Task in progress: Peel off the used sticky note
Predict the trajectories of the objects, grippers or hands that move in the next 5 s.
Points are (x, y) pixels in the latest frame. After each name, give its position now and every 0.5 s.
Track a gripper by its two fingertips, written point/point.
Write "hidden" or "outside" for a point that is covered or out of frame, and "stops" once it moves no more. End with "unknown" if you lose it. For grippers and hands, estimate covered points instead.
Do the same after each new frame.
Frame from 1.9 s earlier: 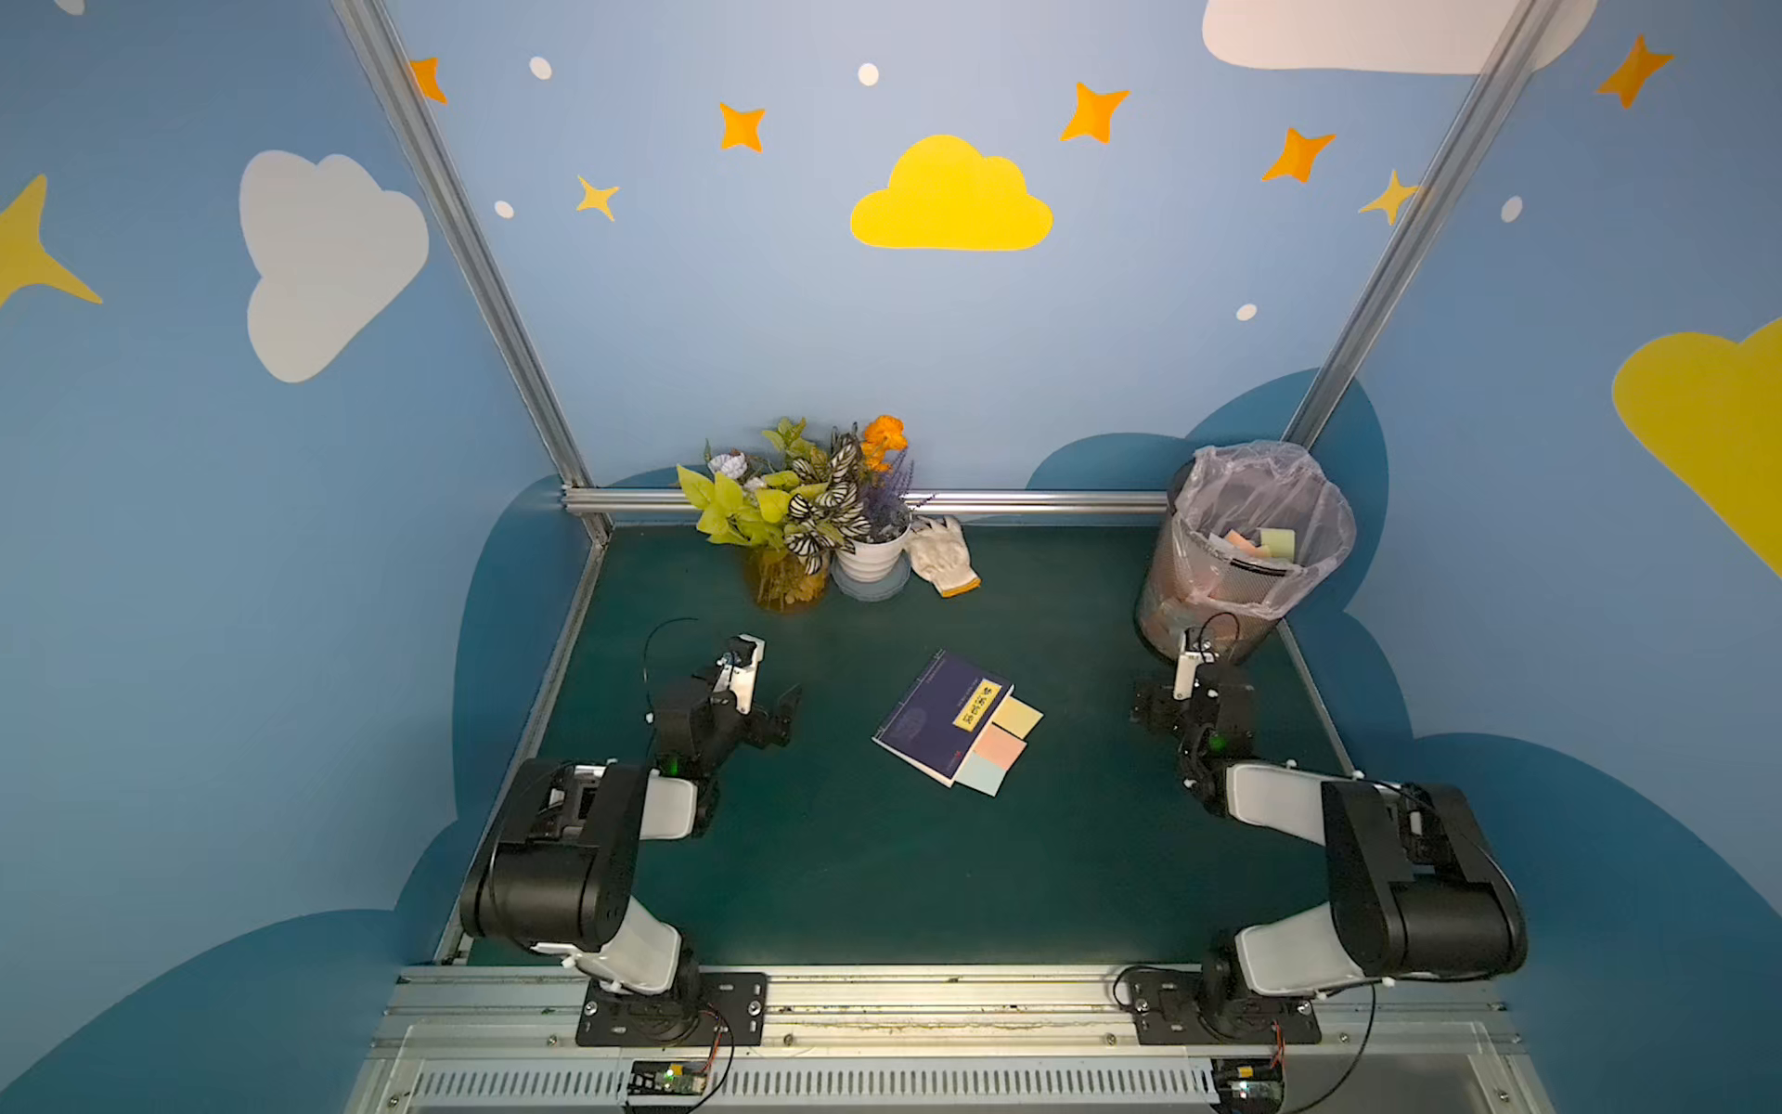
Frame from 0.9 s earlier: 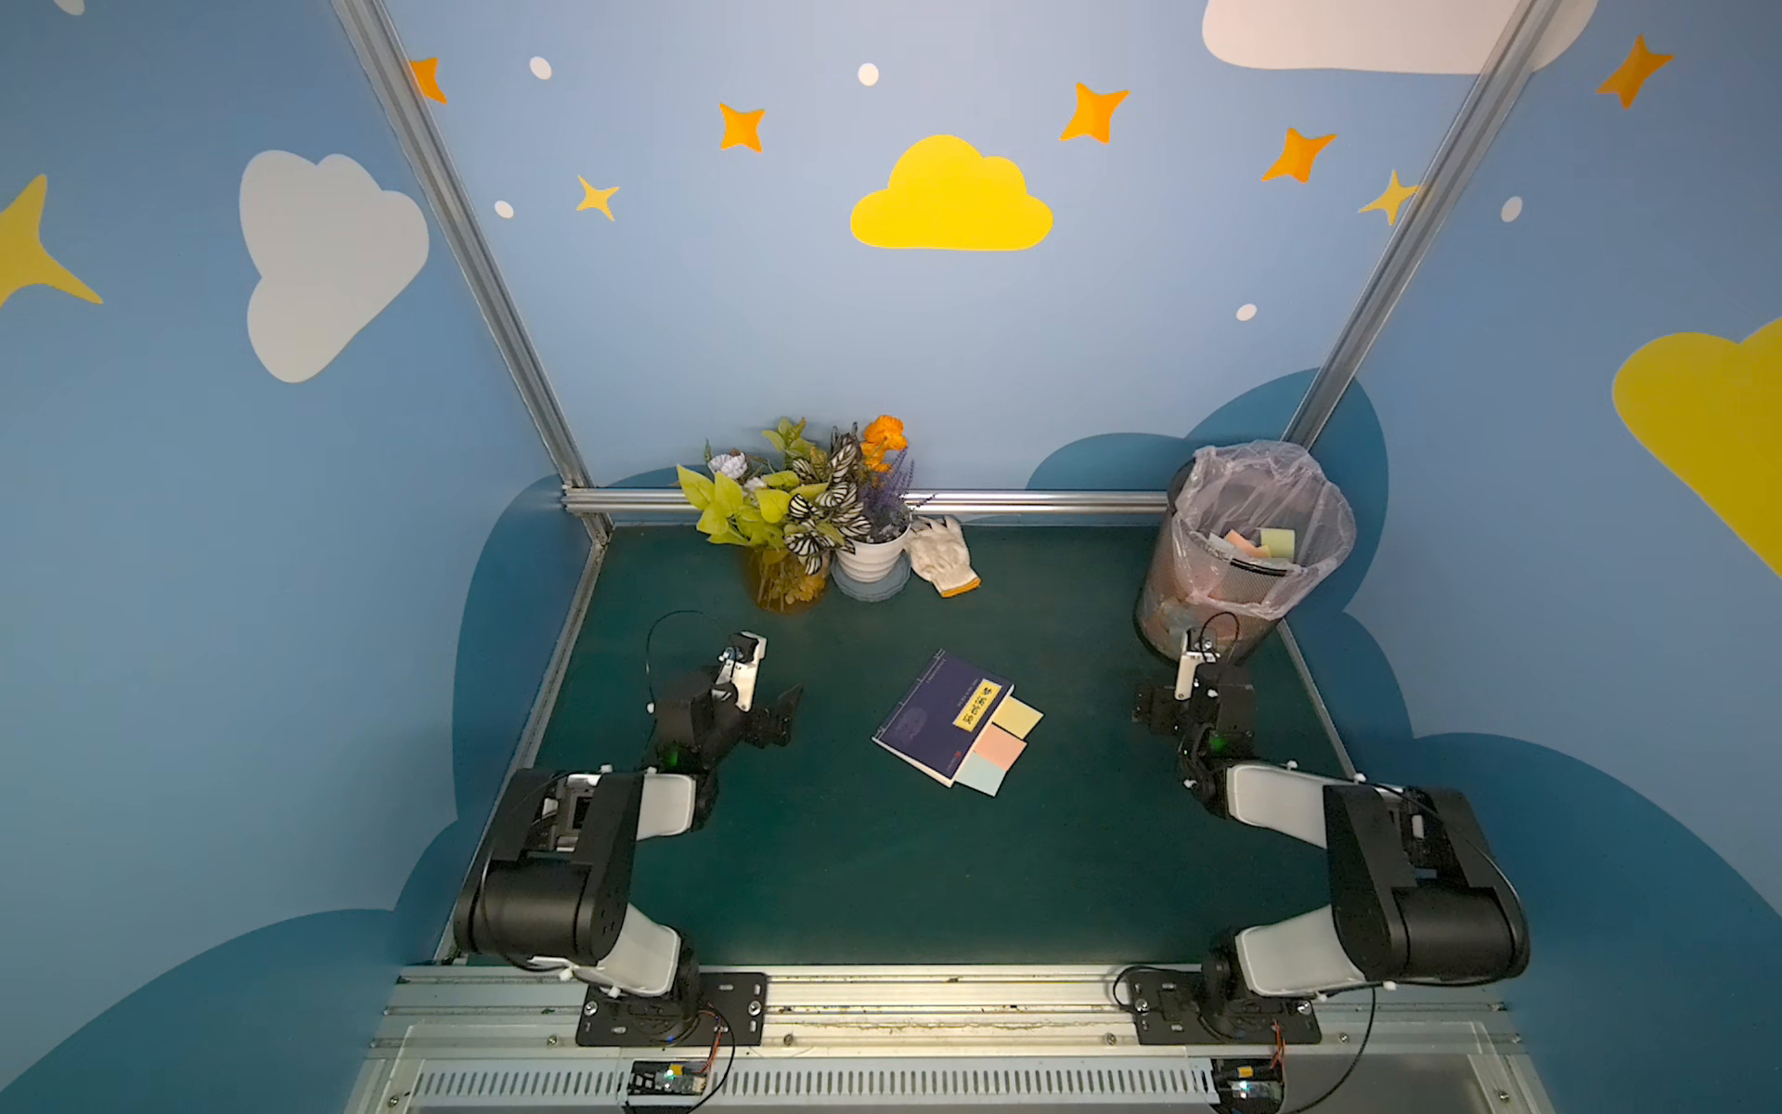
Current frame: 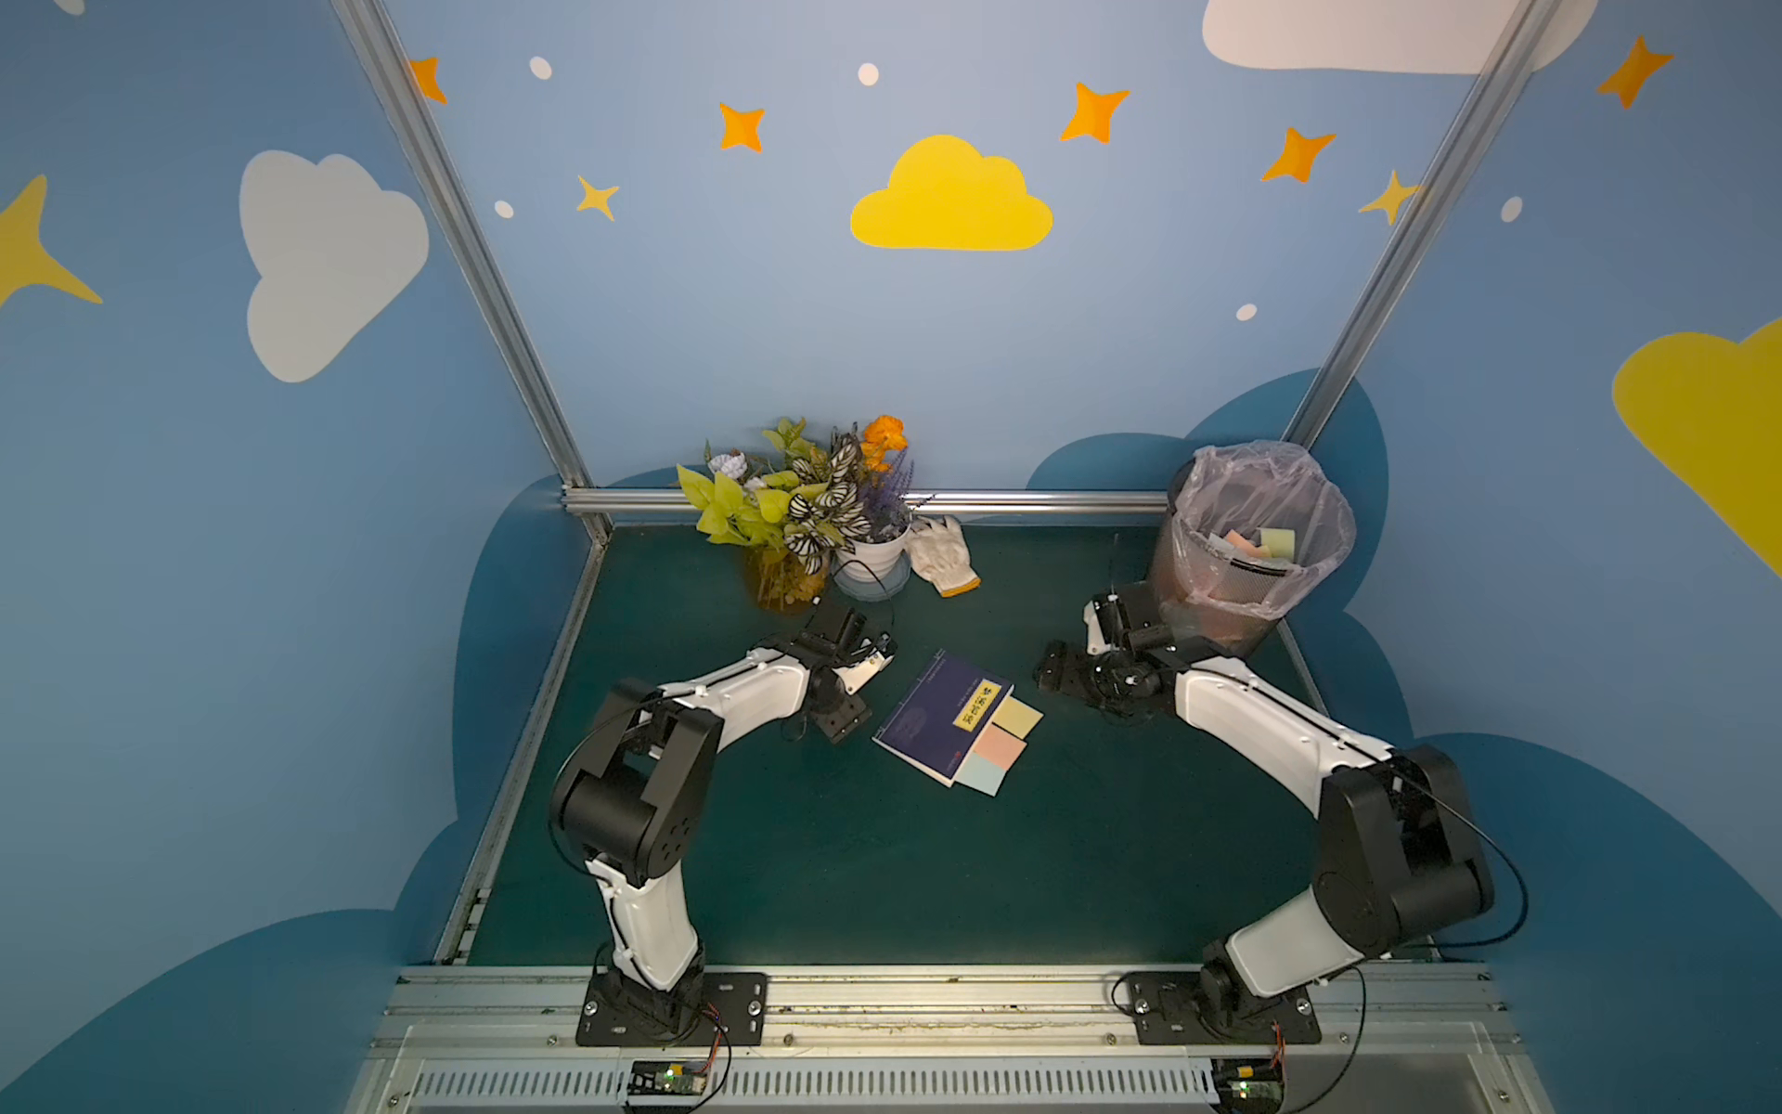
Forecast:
dark blue book: (944, 716) (944, 716) (940, 750) stops
left gripper: (869, 710)/(841, 741) (888, 716)/(855, 744) (890, 761)/(859, 781) (884, 770)/(854, 787) (889, 763)/(860, 781) (905, 763)/(879, 782) stops
right gripper: (1050, 643)/(1036, 685) (1000, 621)/(983, 657) (962, 641)/(947, 679) (973, 639)/(954, 678) (979, 653)/(978, 690) (959, 687)/(994, 721) (949, 696)/(991, 730) stops

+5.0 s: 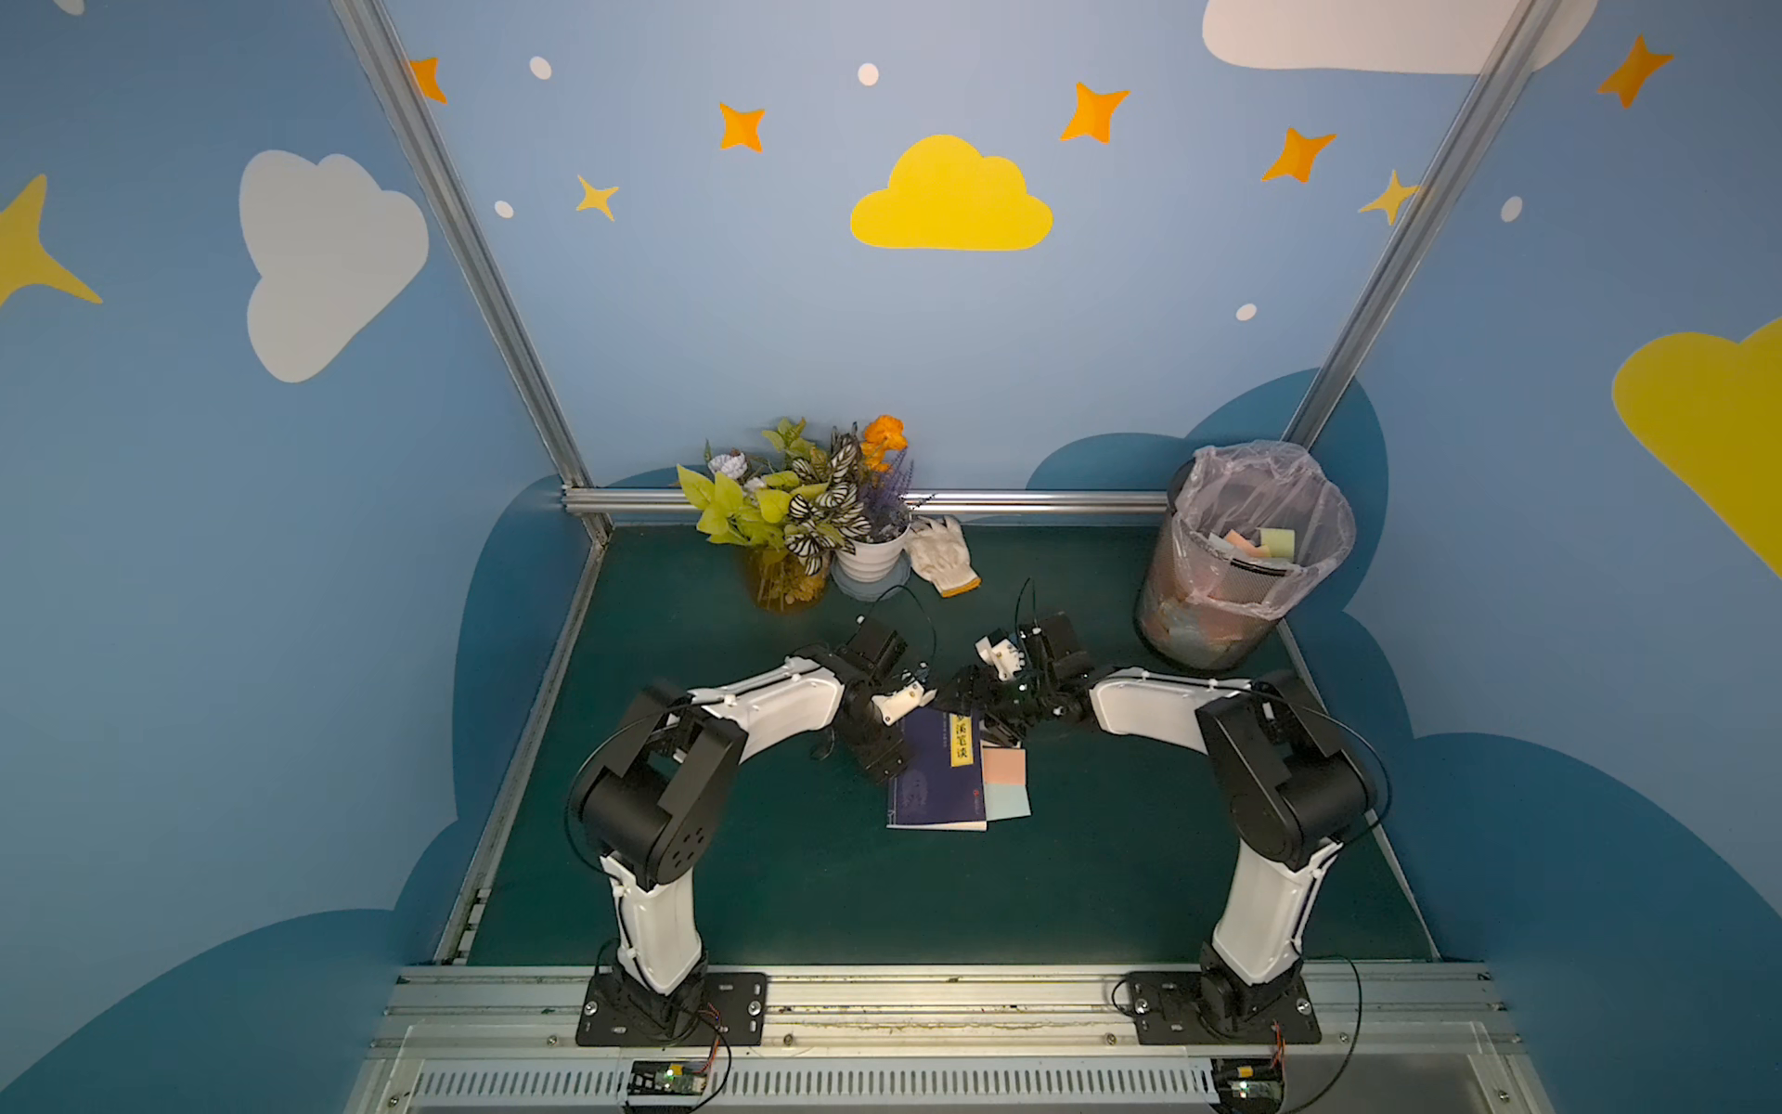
dark blue book: (938, 763) (938, 763) (938, 763) (938, 763) (938, 763) (938, 763) (938, 763) (938, 763) (938, 763) (943, 763) (978, 746)
yellow sticky note: (1002, 727) (1002, 727) (1002, 727) (1002, 727) (1002, 727) (1002, 727) (1002, 727) (1002, 727) (1002, 727) (1010, 734) (1047, 721)
pink sticky note: (1002, 763) (1002, 763) (1002, 763) (1002, 763) (1002, 763) (1002, 763) (1002, 763) (1002, 763) (1002, 763) (1010, 768) (1045, 755)
light blue sticky note: (1005, 799) (1005, 799) (1005, 799) (1005, 799) (1005, 799) (1005, 799) (1005, 799) (1005, 799) (1005, 799) (1010, 804) (1042, 791)
left gripper: (908, 763)/(883, 783) (908, 763)/(883, 783) (908, 763)/(883, 783) (908, 763)/(883, 783) (908, 763)/(883, 783) (908, 763)/(883, 783) (908, 763)/(883, 783) (908, 763)/(883, 783) (908, 763)/(880, 780) (898, 753)/(870, 770) (927, 731)/(895, 750)
right gripper: (958, 702)/(980, 727) (949, 700)/(983, 729) (944, 699)/(984, 730) (944, 703)/(983, 732) (942, 708)/(981, 732) (941, 707)/(977, 728) (948, 703)/(972, 719) (953, 700)/(965, 709) (950, 694)/(961, 703) (961, 696)/(970, 704) (997, 676)/(1005, 685)

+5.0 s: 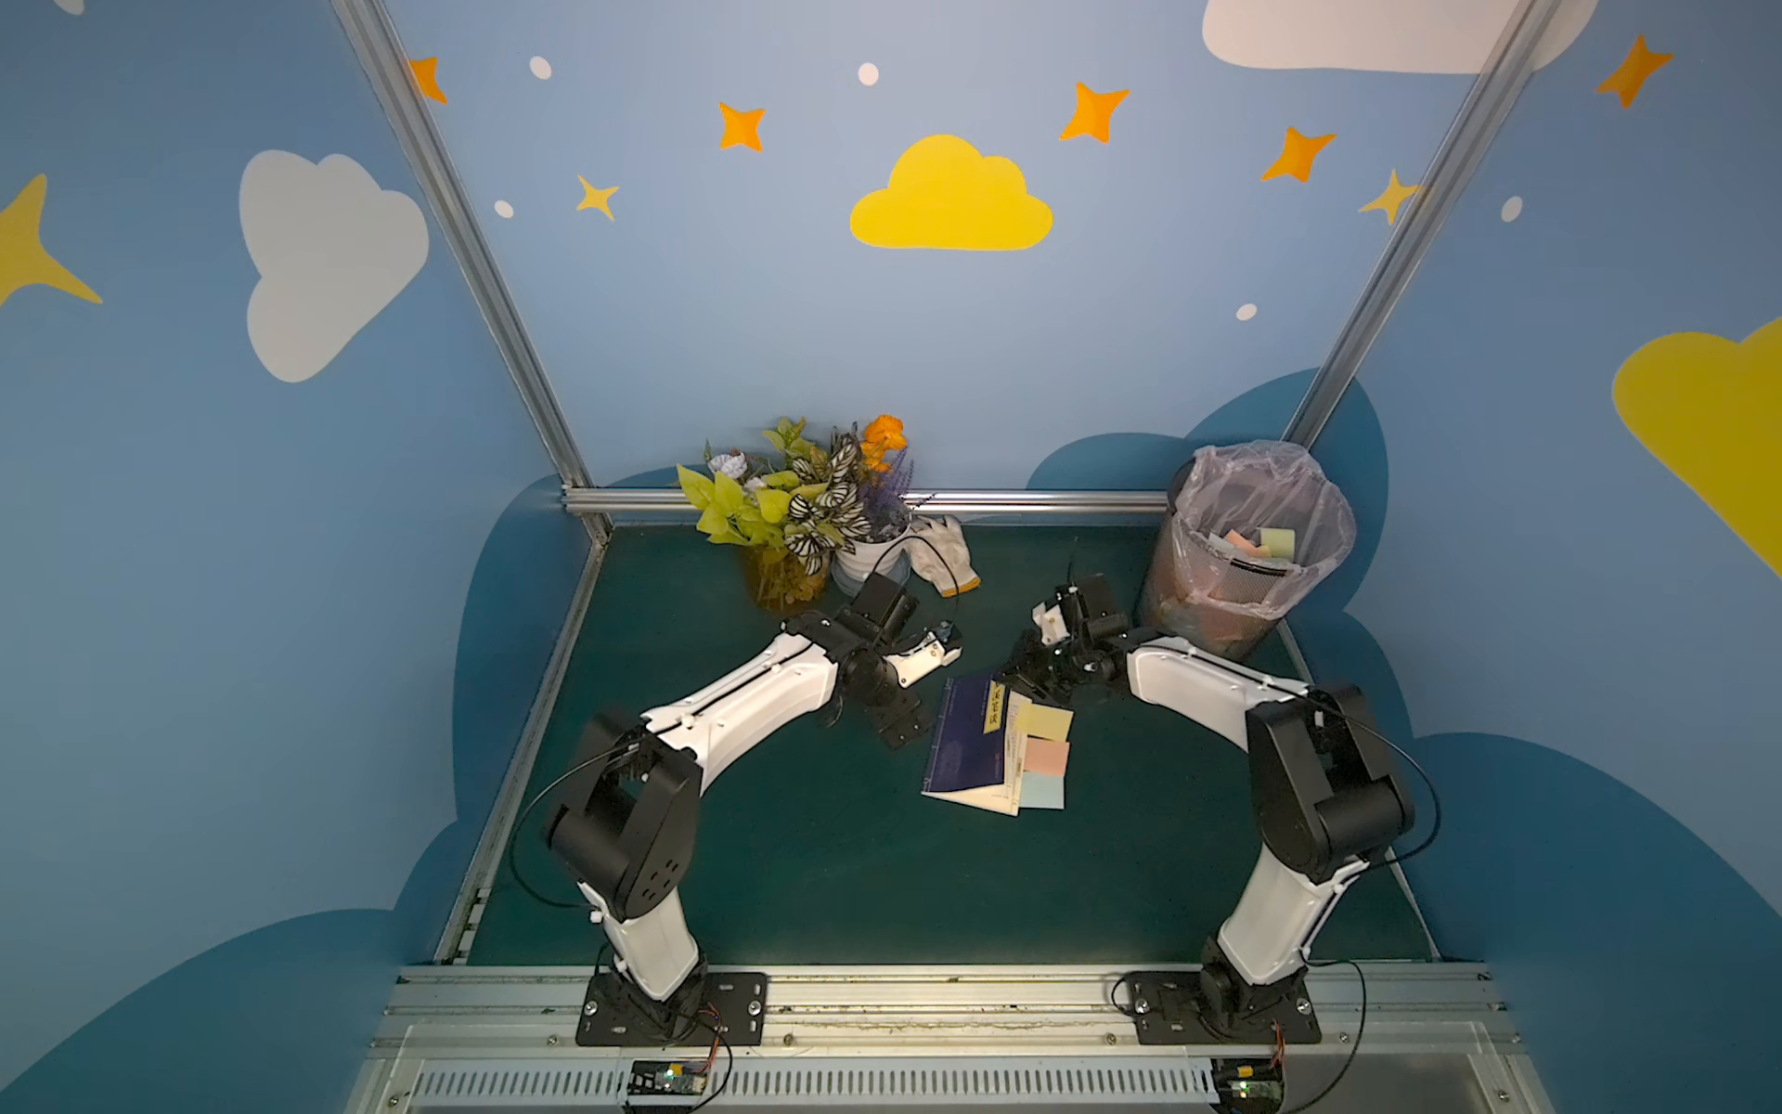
left gripper: (925, 727)/(894, 746) (957, 794)/(919, 809) (985, 803)/(943, 816) (975, 810)/(930, 822) (983, 802)/(938, 816) (977, 791)/(927, 808) (964, 781)/(918, 801) (955, 774)/(910, 797) (955, 772)/(910, 797) (955, 771)/(910, 797) (973, 779)/(931, 799)
right gripper: (997, 677)/(1005, 685) (999, 672)/(1007, 680) (1003, 668)/(1011, 677) (1005, 666)/(1013, 674) (1005, 666)/(1013, 674) (1008, 663)/(1016, 671) (1011, 653)/(1037, 689) (1013, 657)/(1051, 713) (1004, 663)/(1038, 716) (1005, 670)/(1026, 711) (1011, 669)/(1025, 696)

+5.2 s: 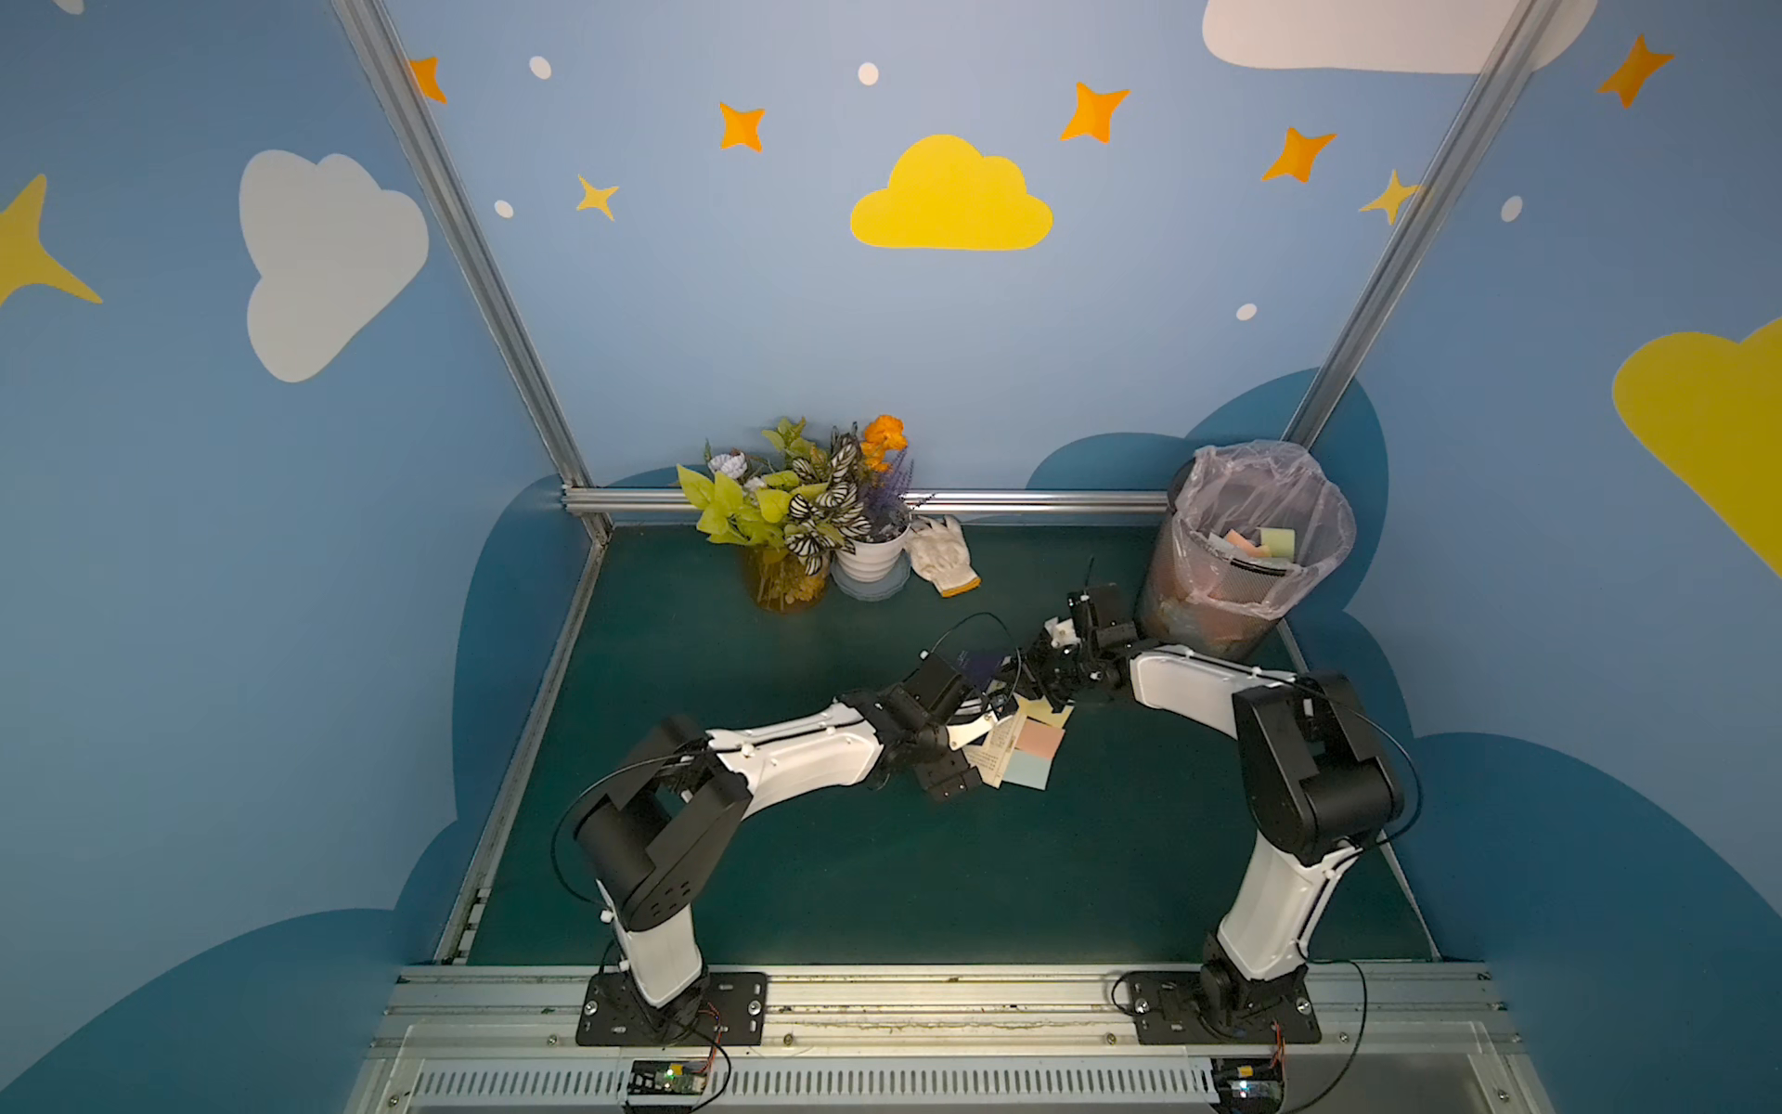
dark blue book: (977, 716) (983, 716) (967, 709) (932, 694) (927, 709) (932, 721) stops
yellow sticky note: (1047, 710) (1052, 710) (1036, 700) (999, 678) (992, 685) (994, 695) (991, 700) (1004, 701) (1032, 686) (1085, 591) (1238, 529)
pink sticky note: (1036, 738) (1041, 741) (1025, 731) (991, 709) (988, 715) (996, 731) (996, 734) (999, 738) stops
light blue sticky note: (1025, 769) (1030, 771) (1016, 761) (985, 740) (985, 748) (993, 765) (993, 767) stops
left gripper: (980, 783)/(938, 799) (1002, 760)/(963, 777) (972, 733)/(941, 752) (925, 699)/(910, 715) (927, 709)/(921, 718) (917, 710)/(914, 719) stops
right gripper: (1013, 668)/(1025, 691) (1013, 671)/(1022, 685) (1018, 665)/(1033, 688) (1035, 658)/(1062, 696) (1018, 675)/(1045, 704) (993, 677)/(1018, 699) (1000, 688)/(1009, 696) (1014, 691)/(1022, 696) (1046, 678)/(1051, 684) (1099, 580)/(1105, 589) (1243, 507)/(1249, 519)

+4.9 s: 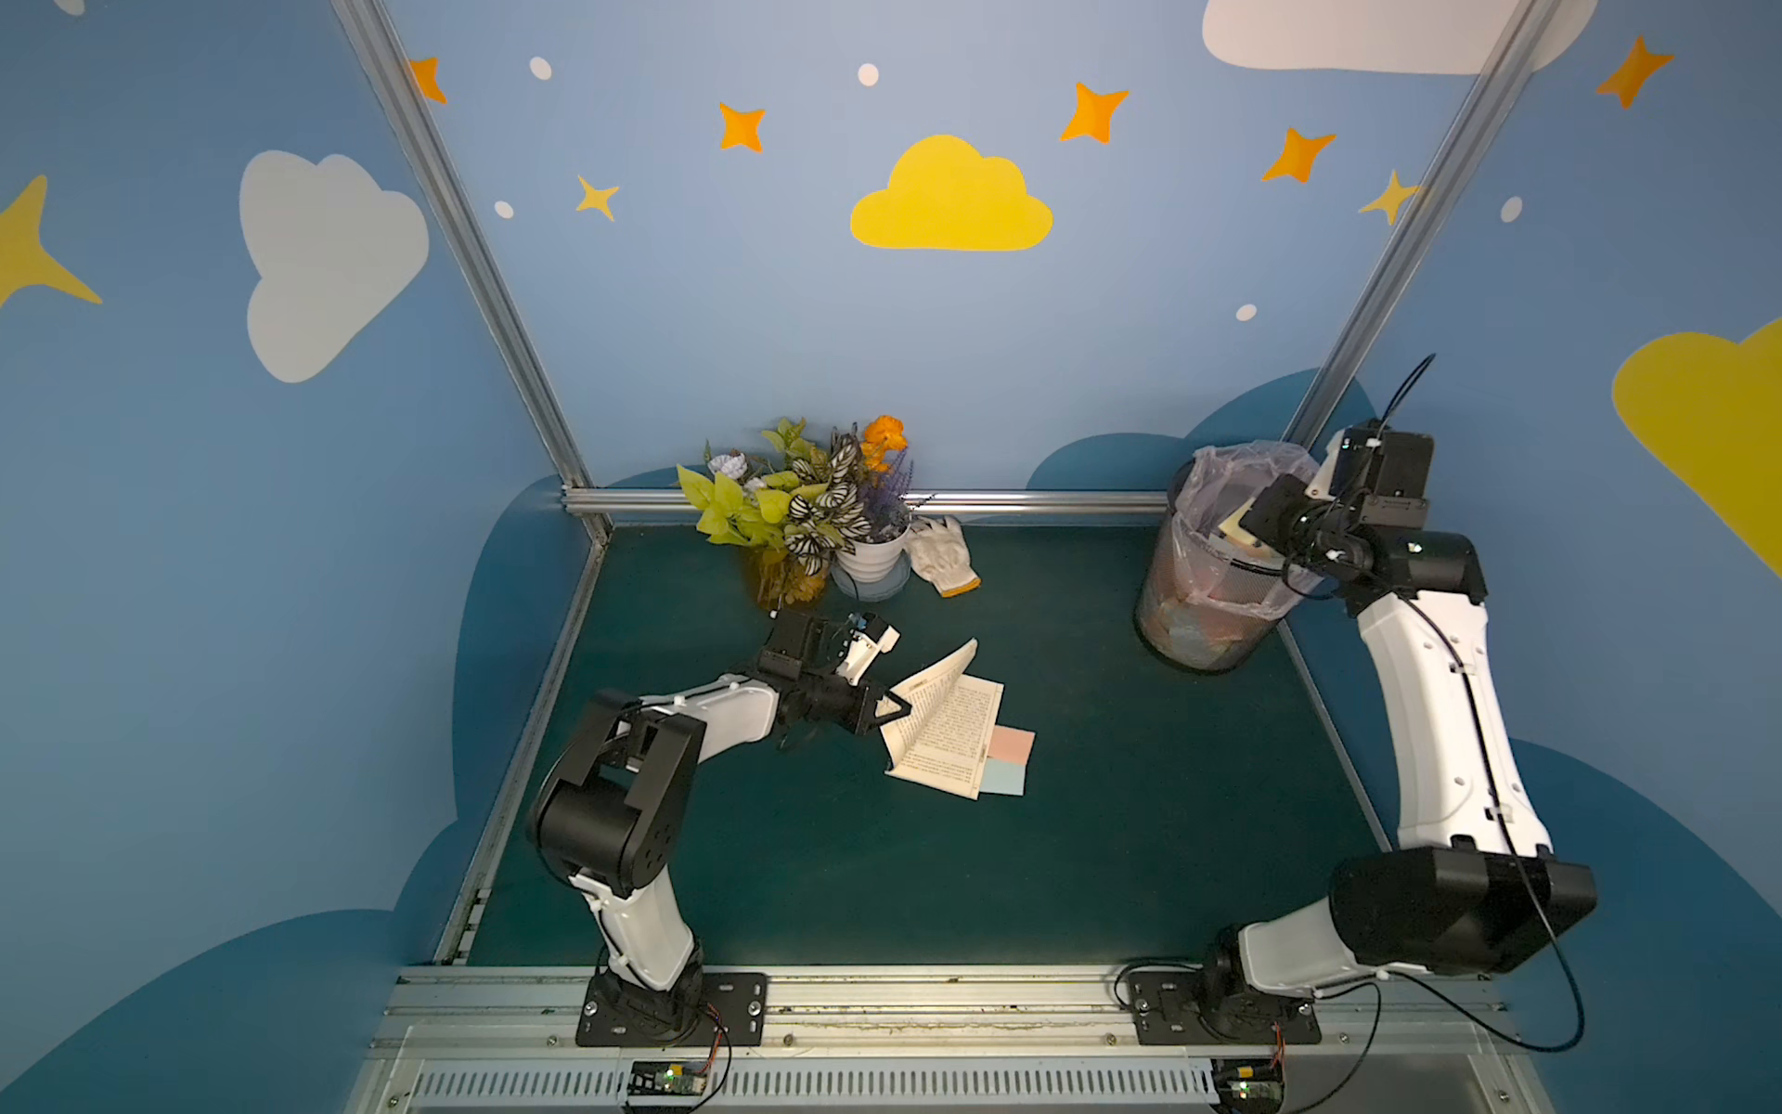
right gripper: (1245, 518)/(1250, 526) (1238, 465)/(1245, 492) (1176, 481)/(1187, 511) (1012, 659)/(1052, 703) (972, 674)/(1019, 732) (961, 691)/(1005, 744) (958, 693)/(1002, 746) (950, 693)/(997, 744) (943, 688)/(993, 740) (936, 680)/(988, 732) (931, 660)/(971, 704)

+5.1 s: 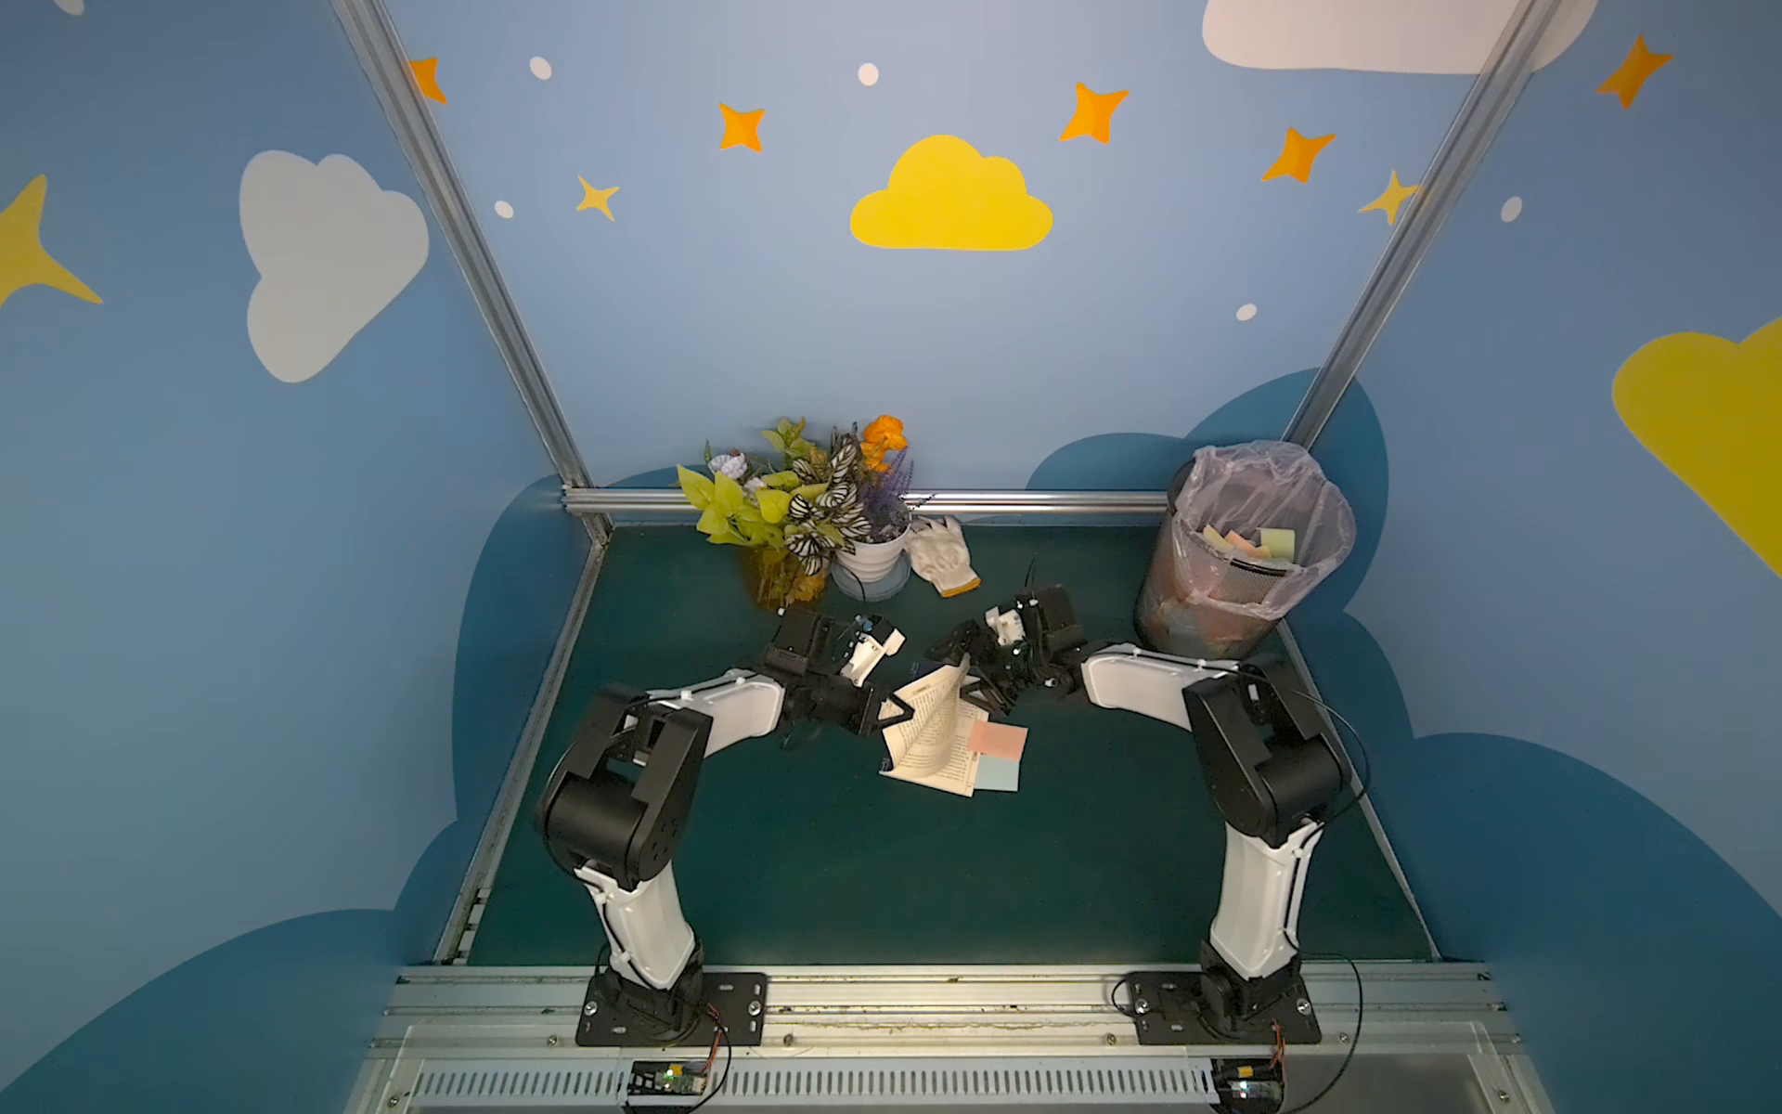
left gripper: (916, 710)/(913, 719) (937, 724)/(906, 742) (958, 735)/(913, 757) (980, 758)/(931, 778) (988, 769)/(944, 789) (963, 750)/(927, 770) (914, 708)/(900, 724) (906, 702)/(903, 709) stops
right gripper: (930, 654)/(966, 696) (946, 666)/(968, 689) (962, 670)/(973, 681) (975, 662)/(986, 673) (977, 657)/(986, 668) (977, 652)/(994, 671) (982, 647)/(1014, 682) (994, 678)/(1022, 707) (1002, 717)/(1020, 737) (1009, 717)/(1014, 722) (1033, 702)/(1039, 707)

